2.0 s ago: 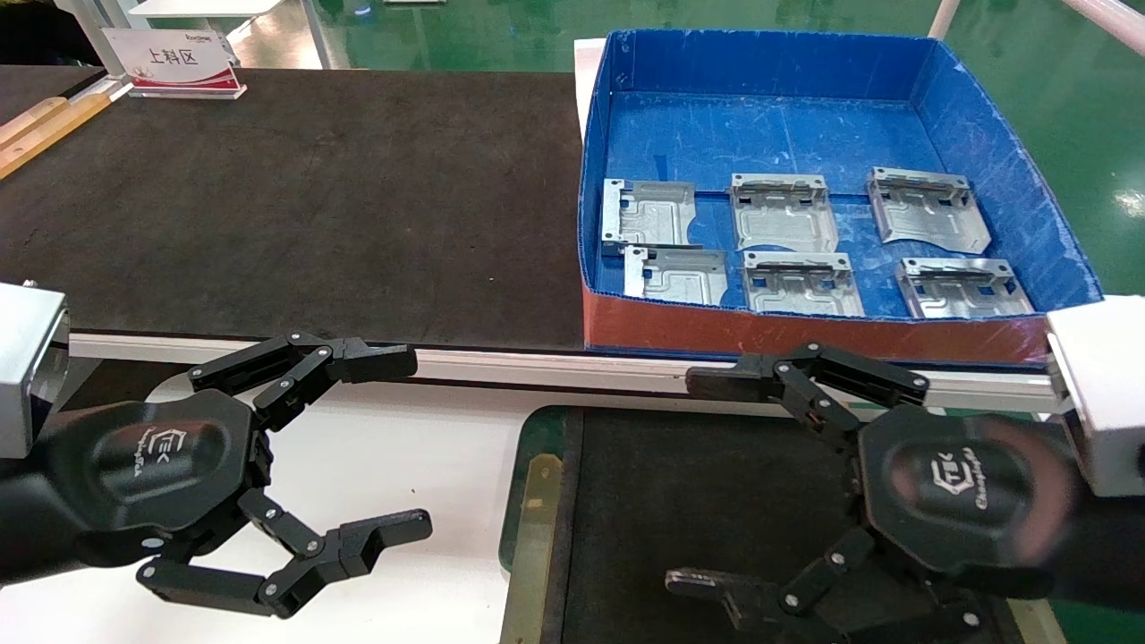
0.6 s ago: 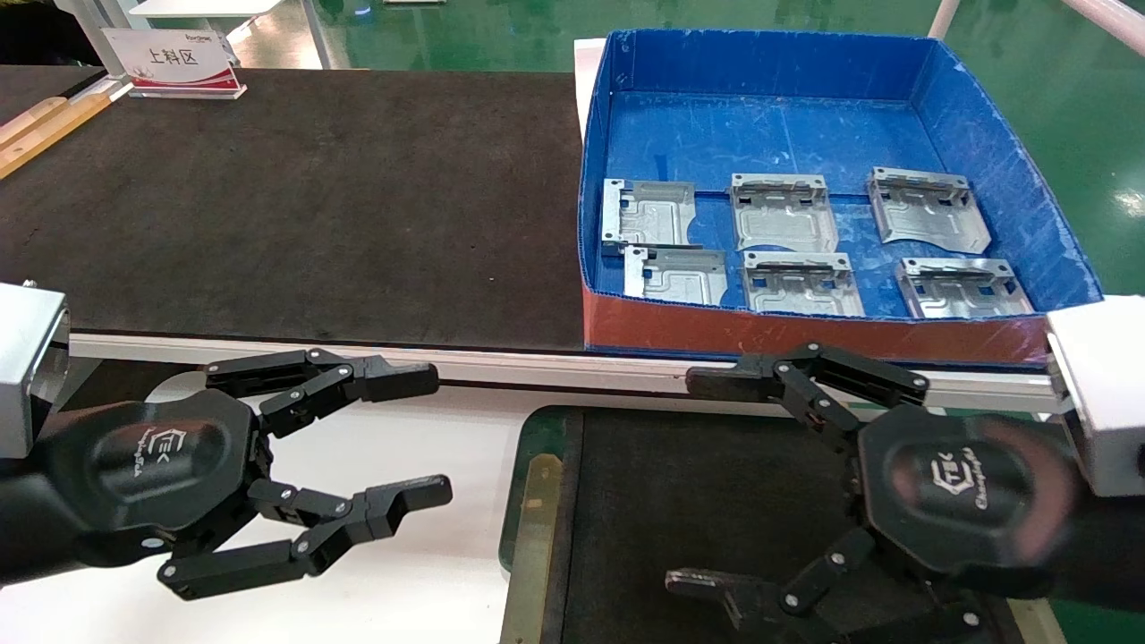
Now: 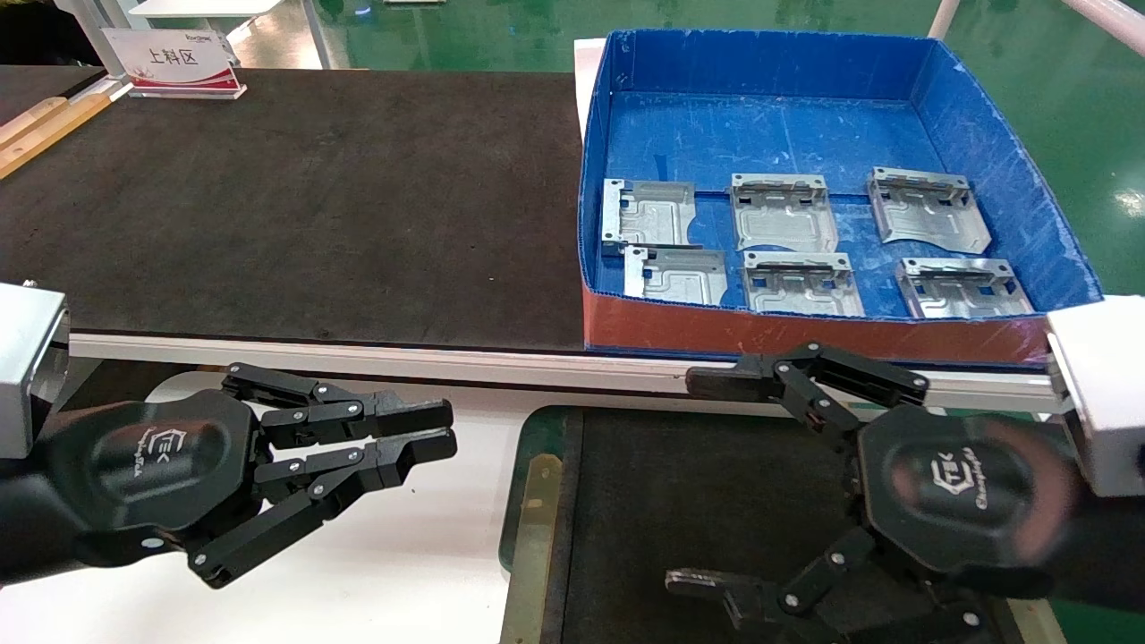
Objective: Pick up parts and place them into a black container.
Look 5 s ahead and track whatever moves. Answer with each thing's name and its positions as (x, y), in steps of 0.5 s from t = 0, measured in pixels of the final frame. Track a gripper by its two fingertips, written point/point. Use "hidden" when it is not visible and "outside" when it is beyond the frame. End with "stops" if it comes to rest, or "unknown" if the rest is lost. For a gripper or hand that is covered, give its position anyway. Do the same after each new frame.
left gripper: (451, 413)/(454, 442) (449, 421)/(453, 434) (449, 410)/(455, 446) (440, 391)/(449, 473) (424, 369)/(437, 508) (418, 364)/(433, 518) stops
right gripper: (687, 381)/(667, 581) (687, 381)/(667, 581) (687, 381)/(667, 581) (714, 316)/(685, 483) (760, 208)/(715, 319) (840, 161)/(777, 229) (928, 129)/(846, 158) (929, 145)/(853, 152) (904, 166)/(860, 171) (882, 183)/(865, 187) (870, 186)/(861, 191)

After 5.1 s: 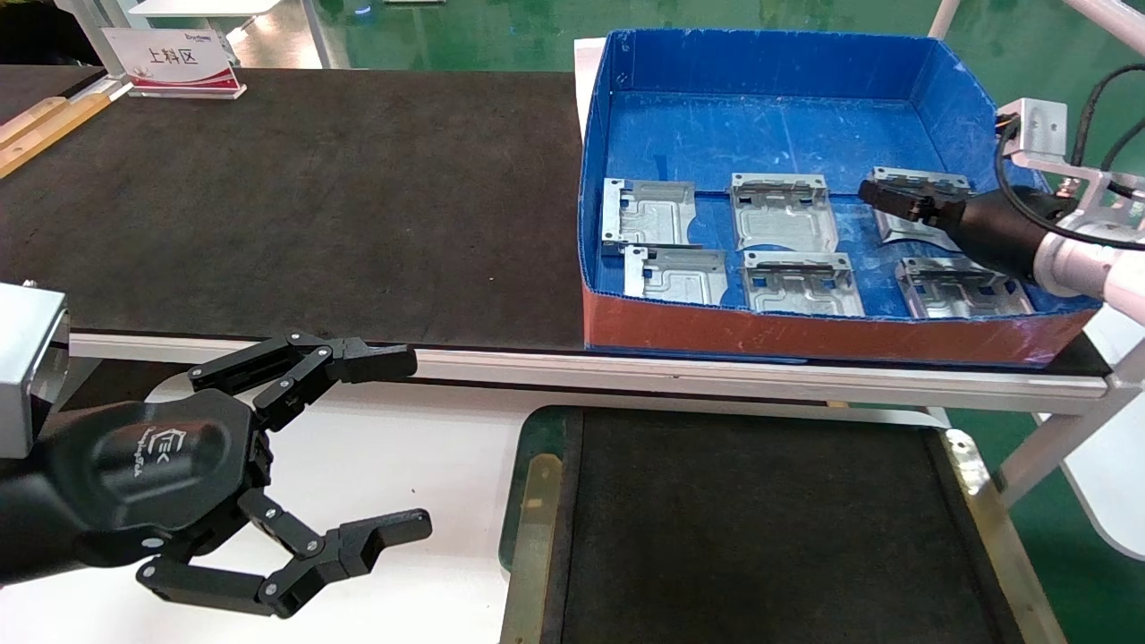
silver metal bracket: (928, 209) (928, 209) (930, 213) (927, 211) (898, 182) (869, 145) (811, 146) (761, 205) (708, 354) (673, 489) (662, 527)
right gripper: (868, 186)/(861, 191) (877, 191)/(870, 197) (882, 191)/(875, 197) (882, 196)/(875, 201) (866, 162)/(861, 168) (847, 127)/(842, 134) (799, 130)/(795, 138) (751, 193)/(747, 202) (695, 354)/(691, 365) (657, 504)/(653, 515) (645, 549)/(642, 559)

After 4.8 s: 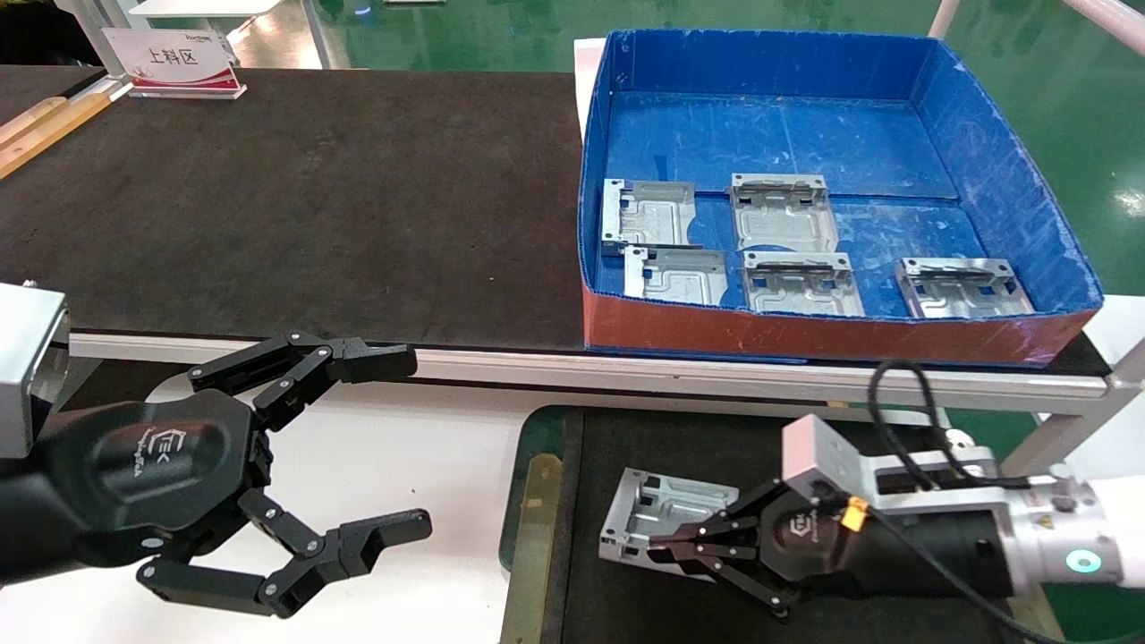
silver metal bracket: (667, 522) (655, 535) (649, 524) (646, 513) (639, 501) (630, 485) stops
right gripper: (651, 542)/(648, 553) (635, 560)/(633, 569) (632, 554)/(630, 563) (630, 547)/(629, 555) (630, 536)/(628, 543) (621, 519)/(619, 526) (620, 512)/(619, 521) (617, 489)/(616, 516) (611, 460)/(613, 509) (616, 371)/(611, 459) (657, 200)/(621, 327)

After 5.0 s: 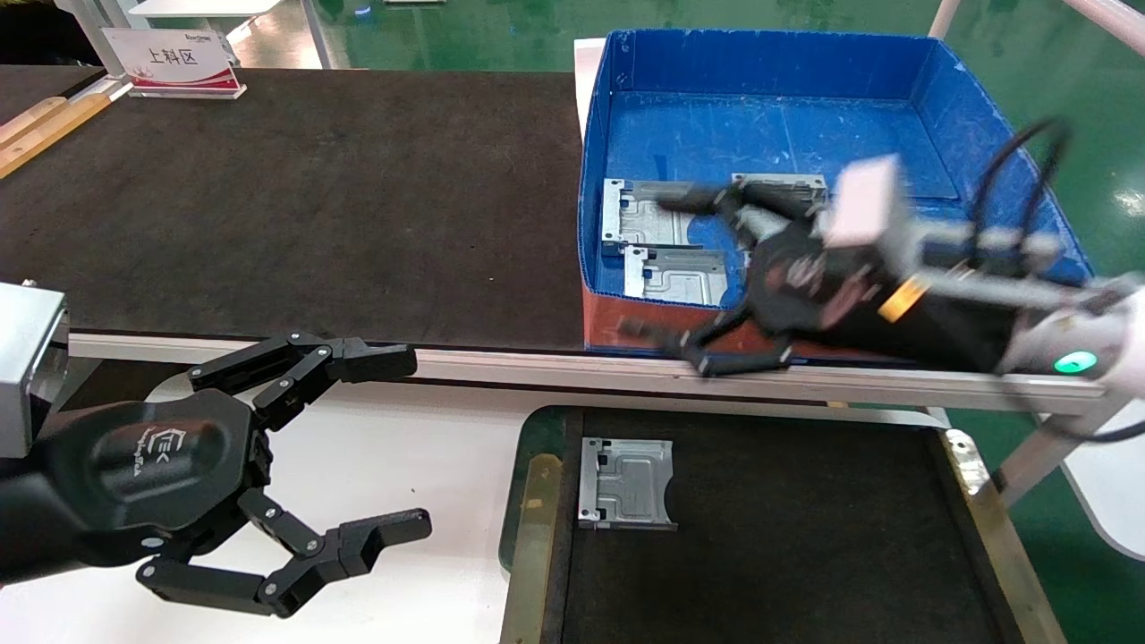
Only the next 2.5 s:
right gripper: (657, 200)/(621, 327) (685, 180)/(640, 303) (699, 192)/(657, 322) (703, 238)/(666, 381) (696, 303)/(666, 472) (688, 368)/(666, 563)

